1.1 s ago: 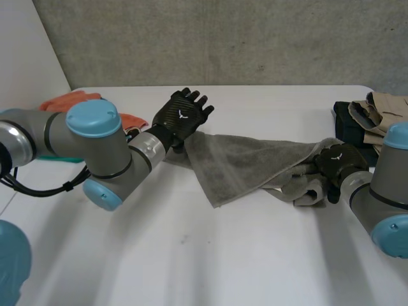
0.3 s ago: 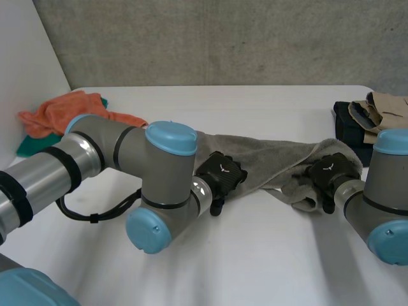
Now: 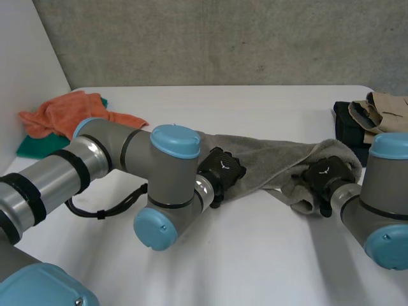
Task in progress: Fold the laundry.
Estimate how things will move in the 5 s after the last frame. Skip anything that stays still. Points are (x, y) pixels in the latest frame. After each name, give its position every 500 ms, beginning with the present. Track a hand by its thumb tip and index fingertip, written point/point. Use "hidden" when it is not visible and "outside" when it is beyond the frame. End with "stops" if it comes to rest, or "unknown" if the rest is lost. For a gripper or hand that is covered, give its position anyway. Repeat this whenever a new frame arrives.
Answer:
gray towel: (256, 167) (257, 167) (256, 164) (241, 154) (222, 150) (217, 127) (210, 109) (208, 143) (214, 155) (219, 173) (227, 200)
left robot hand: (214, 205)/(242, 176) (215, 205)/(242, 180) (216, 177)/(236, 158) (181, 116)/(196, 96) (127, 104)/(141, 79) (97, 62)/(109, 47) (77, 40)/(87, 33) (85, 104)/(93, 90) (85, 120)/(93, 106) (78, 160)/(88, 144) (68, 221)/(82, 201)
right robot hand: (326, 214)/(304, 179) (325, 216)/(302, 181) (326, 214)/(303, 180) (328, 208)/(295, 173) (327, 202)/(293, 162) (330, 138)/(317, 109) (315, 111)/(304, 94) (298, 177)/(279, 156) (303, 177)/(275, 148) (320, 204)/(287, 179) (370, 250)/(335, 231)

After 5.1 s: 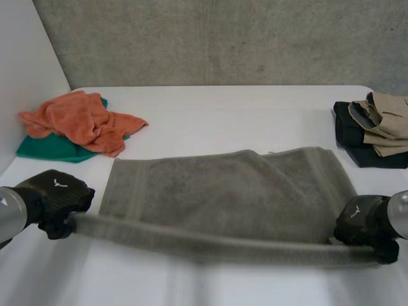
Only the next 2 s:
gray towel: (228, 205) (220, 174) (212, 142) (213, 146) (216, 158)
left robot hand: (66, 233)/(80, 213) (75, 189)/(86, 171) (84, 144)/(91, 129) (81, 160)/(89, 145) (75, 191)/(86, 174)
right robot hand: (380, 259)/(344, 241) (354, 218)/(329, 202) (327, 178)/(313, 164) (337, 184)/(322, 170) (357, 202)/(338, 187)

